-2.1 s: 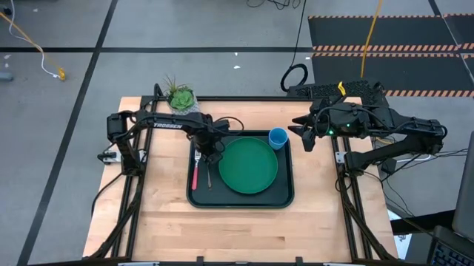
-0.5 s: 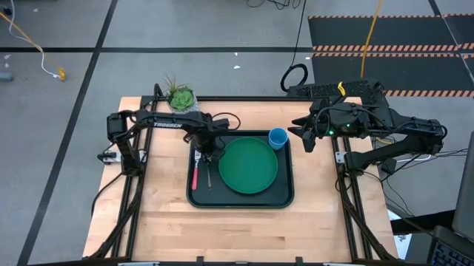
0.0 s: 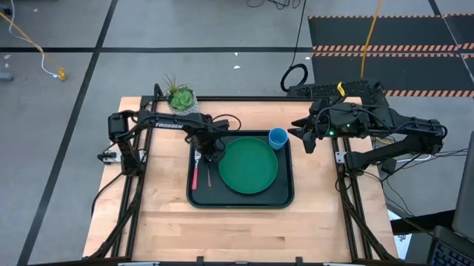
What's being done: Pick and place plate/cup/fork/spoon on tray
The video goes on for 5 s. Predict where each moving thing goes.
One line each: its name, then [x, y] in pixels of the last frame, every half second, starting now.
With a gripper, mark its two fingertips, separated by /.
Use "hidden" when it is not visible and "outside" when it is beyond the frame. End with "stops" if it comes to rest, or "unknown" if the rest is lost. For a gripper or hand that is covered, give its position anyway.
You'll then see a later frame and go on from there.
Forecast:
robot's left gripper: [206, 155]/[209, 157] [205, 157]/[208, 159] [206, 156]/[209, 159] [208, 154]/[212, 157] [208, 153]/[211, 156] [210, 152]/[213, 155] [210, 152]/[213, 155] [209, 149]/[212, 151] [216, 142]/[220, 143] [238, 128]/[241, 130] [249, 126]/[250, 130]
robot's right gripper: [288, 129]/[291, 123] [288, 129]/[291, 123] [287, 132]/[290, 126] [287, 132]/[290, 126] [287, 132]/[290, 126] [286, 132]/[290, 126] [286, 132]/[290, 126] [286, 132]/[290, 126] [284, 133]/[287, 127] [285, 139]/[291, 134] [287, 149]/[294, 145]

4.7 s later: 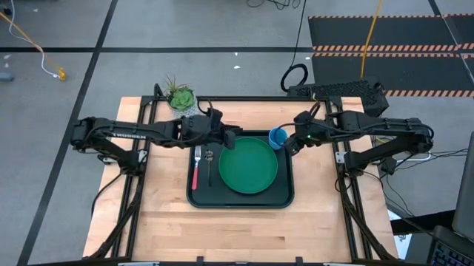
robot's left gripper: [239, 127]/[242, 129] [250, 128]/[251, 133] [244, 129]/[244, 132] [233, 138]/[234, 143] [201, 137]/[201, 142] [196, 141]/[195, 146] [190, 138]/[189, 143] [185, 139]/[185, 143] stops
robot's right gripper: [287, 140]/[293, 136] [289, 160]/[295, 156] [282, 179]/[288, 176] [278, 172]/[284, 170] [274, 170]/[280, 168] [254, 128]/[255, 123] [252, 71]/[255, 61] [245, 134]/[249, 126] [263, 180]/[270, 178] [274, 165]/[281, 167] [270, 168]/[277, 169]

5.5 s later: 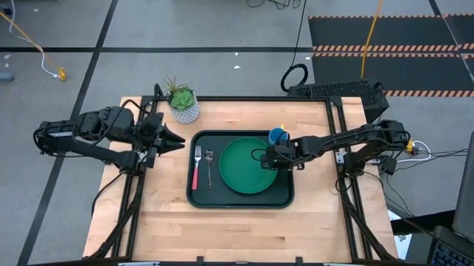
robot's left gripper: [185, 141]/[185, 146] [185, 141]/[185, 146] [185, 141]/[185, 146] [185, 141]/[185, 146] [185, 141]/[185, 146] [185, 141]/[185, 146] [185, 141]/[185, 146] [185, 141]/[185, 146] [184, 142]/[184, 146] [184, 130]/[185, 133] [185, 124]/[187, 126]
robot's right gripper: [268, 167]/[275, 167] [270, 168]/[277, 169] [270, 169]/[277, 169] [266, 170]/[273, 170] [267, 177]/[273, 176] [268, 180]/[275, 180] [259, 188]/[265, 187] [237, 167]/[240, 164] [234, 148]/[234, 148] [225, 121]/[225, 121] [239, 135]/[239, 135]

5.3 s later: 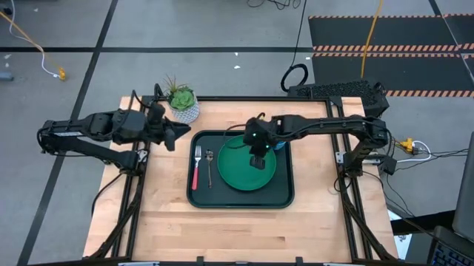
robot's left gripper: [189, 125]/[191, 128] [192, 130]/[194, 134] [192, 132]/[193, 135] [193, 132]/[194, 136] [196, 130]/[197, 134] [196, 135]/[196, 140] [195, 139]/[195, 144] stops
robot's right gripper: [248, 152]/[248, 152] [248, 163]/[248, 163] [244, 165]/[244, 165] [245, 167]/[245, 167] [246, 174]/[246, 174] [249, 181]/[249, 181] [250, 187]/[250, 187] [250, 191]/[250, 191] [247, 193]/[247, 193] [243, 192]/[243, 192] [237, 184]/[237, 184]

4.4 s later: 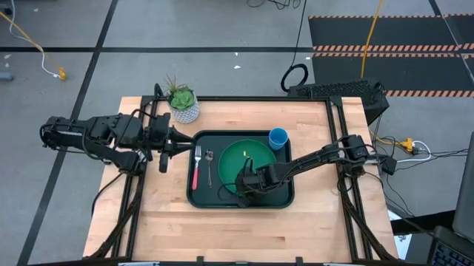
robot's left gripper: [195, 140]/[195, 146] [194, 144]/[194, 149] [195, 137]/[196, 141] [214, 132]/[215, 135] [221, 141]/[221, 141] [192, 126]/[192, 127] [185, 116]/[185, 117] [181, 123]/[181, 124] [178, 142]/[178, 142] [175, 139]/[175, 139] [172, 136]/[172, 136]
robot's right gripper: [245, 193]/[245, 193] [236, 186]/[236, 186] [247, 177]/[247, 177] [270, 179]/[270, 179] [283, 171]/[283, 171] [281, 151]/[281, 151] [283, 137]/[283, 137] [295, 134]/[295, 134] [299, 162]/[299, 162] [300, 159]/[300, 159] [296, 162]/[296, 162]

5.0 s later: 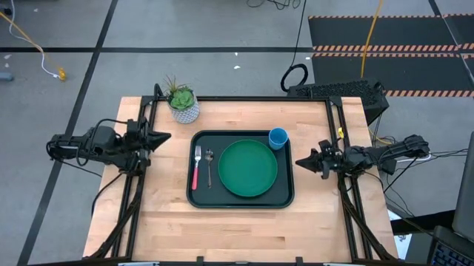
robot's left gripper: [172, 136]/[172, 136] [169, 131]/[169, 131] [169, 131]/[169, 132] [170, 132]/[170, 132] [170, 132]/[170, 133] [177, 141]/[177, 142] [181, 145]/[181, 145] [184, 147]/[184, 147] [184, 147]/[184, 147] [184, 154]/[184, 155] [184, 155]/[184, 155]

